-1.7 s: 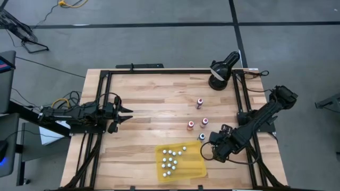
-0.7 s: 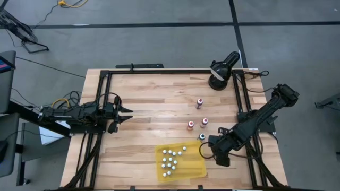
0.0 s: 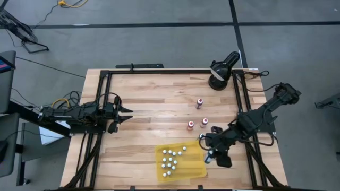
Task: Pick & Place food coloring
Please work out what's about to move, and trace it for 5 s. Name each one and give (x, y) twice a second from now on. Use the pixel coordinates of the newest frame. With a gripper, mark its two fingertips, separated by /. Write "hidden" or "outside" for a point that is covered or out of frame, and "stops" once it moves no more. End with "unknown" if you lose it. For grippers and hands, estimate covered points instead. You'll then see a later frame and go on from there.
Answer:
robot's right gripper: (211, 158)/(210, 152) (198, 153)/(197, 147) (196, 150)/(194, 144) (194, 148)/(193, 143) (196, 155)/(195, 150) (202, 167)/(202, 161) (197, 167)/(198, 161) (197, 169)/(198, 163) (197, 170)/(198, 164) (196, 170)/(197, 163) (197, 173)/(198, 165)

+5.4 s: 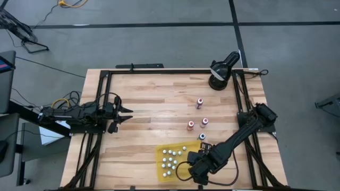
robot's right gripper: (197, 170)/(199, 161) (202, 154)/(204, 145) (203, 140)/(203, 130) (207, 134)/(205, 125) (204, 123)/(204, 115) (203, 123)/(203, 115) (203, 126)/(204, 118) (203, 124)/(204, 118) (204, 124)/(204, 119) (207, 123)/(208, 119) (219, 121)/(219, 116)

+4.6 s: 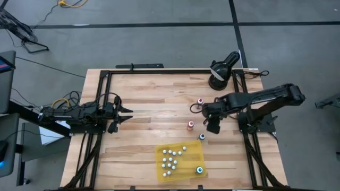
pink food coloring bottle: hidden hidden (217, 142) (207, 154) hidden hidden hidden hidden hidden hidden hidden
robot's right gripper: (208, 121)/(209, 117) (220, 122)/(220, 118) (221, 144)/(220, 139) (209, 154)/(207, 149) (196, 160)/(193, 155) (190, 166)/(187, 161) (190, 172)/(187, 167) (188, 173)/(187, 168) stops

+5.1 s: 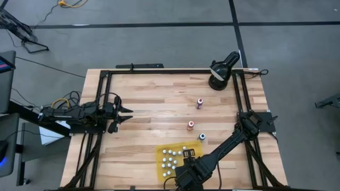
blue food coloring bottle: (201, 137) (201, 137) hidden hidden hidden hidden hidden hidden hidden (214, 134) (210, 138)
robot's right gripper: (189, 175)/(187, 167) (194, 170)/(192, 159) (197, 147)/(197, 136) (206, 138)/(204, 128) (204, 137)/(201, 128) (203, 141)/(199, 132) (202, 141)/(199, 134) (203, 139)/(201, 135) (211, 135)/(210, 131) (216, 133)/(215, 129) (218, 127)/(217, 122)

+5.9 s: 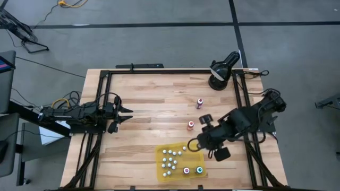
robot's right gripper: (205, 145)/(203, 139) (195, 152)/(192, 147) (191, 150)/(190, 145) (193, 156)/(192, 151) (193, 159)/(193, 154) (194, 160)/(194, 155) (193, 156)/(194, 152) (193, 155)/(194, 151) (198, 159)/(200, 155) (197, 163)/(199, 158) (197, 163)/(198, 158)

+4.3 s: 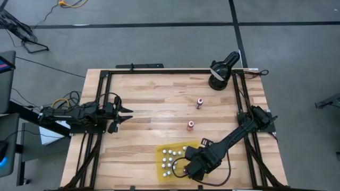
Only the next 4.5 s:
robot's right gripper: (197, 162)/(199, 157) (197, 163)/(198, 158) (196, 162)/(197, 157) (196, 164)/(197, 155) (193, 165)/(194, 156) (188, 144)/(187, 135) (187, 129)/(185, 121) (188, 128)/(186, 120) (190, 129)/(188, 121) (191, 127)/(190, 123)

